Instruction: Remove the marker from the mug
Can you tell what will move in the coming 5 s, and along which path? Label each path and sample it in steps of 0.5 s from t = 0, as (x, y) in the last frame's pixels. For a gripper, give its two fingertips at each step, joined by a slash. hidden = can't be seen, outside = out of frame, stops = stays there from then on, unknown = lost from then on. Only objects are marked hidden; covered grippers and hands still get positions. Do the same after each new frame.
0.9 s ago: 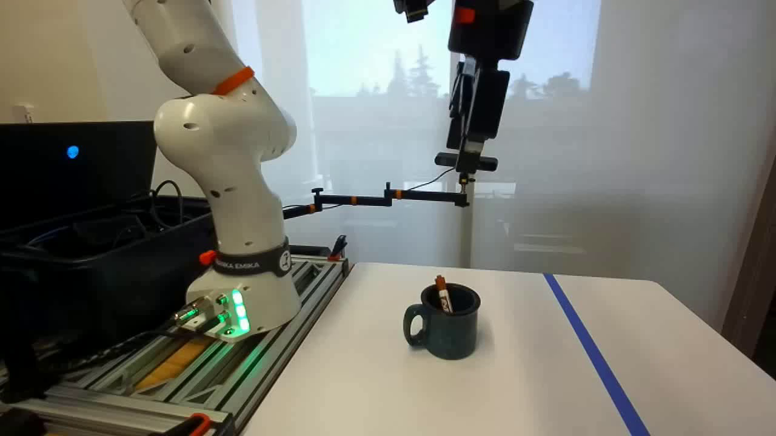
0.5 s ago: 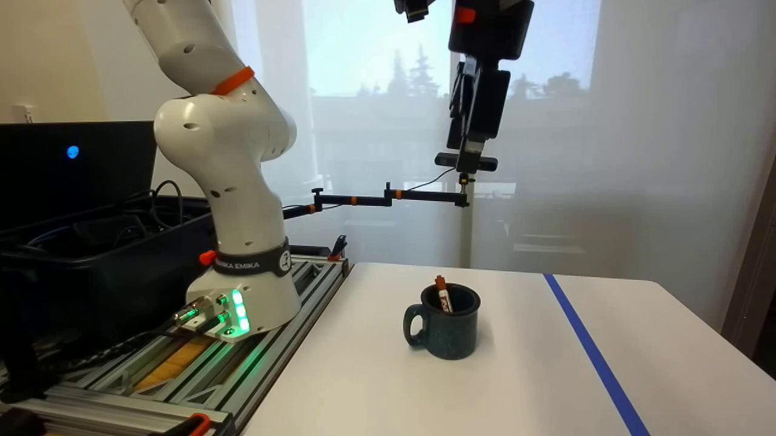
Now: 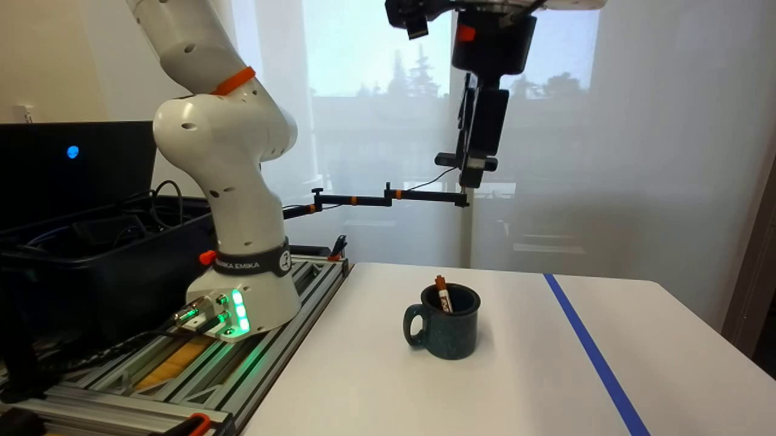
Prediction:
gripper: (468, 188)/(461, 163) (444, 242)/(463, 206) (435, 273)/(471, 238) (444, 281)/(486, 253) (437, 283)/(479, 259) (425, 293)/(468, 272) (420, 296)/(462, 277) (412, 301)/(455, 285) (407, 298)/(451, 287) (422, 296)/(449, 290) (428, 300)/(446, 296)

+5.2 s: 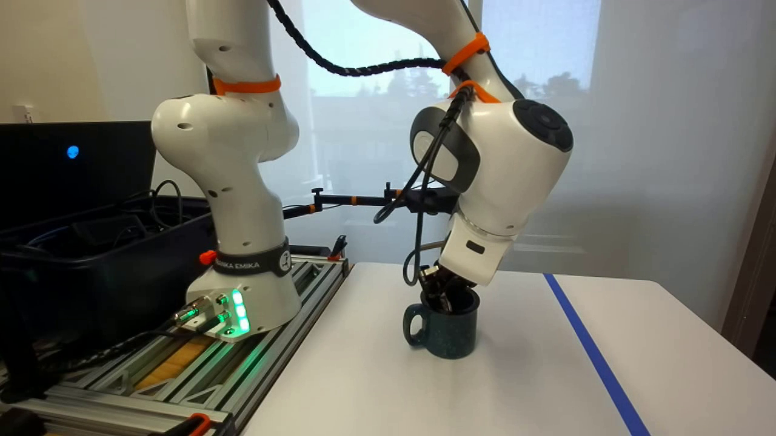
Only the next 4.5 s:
white marker with orange-brown cap: (449, 310) (450, 305) (450, 300) (461, 286) (491, 277) (520, 332) (520, 386) (529, 398) stops
gripper: (430, 301)/(446, 298) (431, 302)/(446, 299) (434, 302)/(443, 300) (441, 269)/(450, 268) (481, 261)/(490, 259) (503, 319)/(515, 317) (502, 365)/(514, 364) (501, 380)/(524, 378) (466, 368)/(516, 364) (497, 322)/(539, 308)

